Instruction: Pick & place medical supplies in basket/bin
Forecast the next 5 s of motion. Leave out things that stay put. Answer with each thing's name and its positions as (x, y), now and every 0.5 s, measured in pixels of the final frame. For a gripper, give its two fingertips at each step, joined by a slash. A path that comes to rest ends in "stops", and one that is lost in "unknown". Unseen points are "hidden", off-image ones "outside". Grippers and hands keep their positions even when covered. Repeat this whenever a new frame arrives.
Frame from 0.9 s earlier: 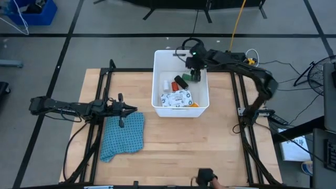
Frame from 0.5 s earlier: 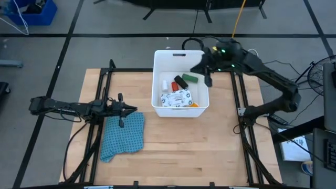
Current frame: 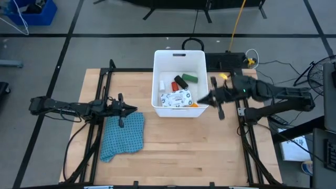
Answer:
robot's left gripper: (137, 108)/(138, 109) (137, 107)/(137, 108) (137, 110)/(137, 110) (135, 112)/(135, 112) (132, 112)/(132, 112) stops
robot's right gripper: (197, 100)/(197, 100) (208, 113)/(208, 113) (209, 114)/(209, 114) stops

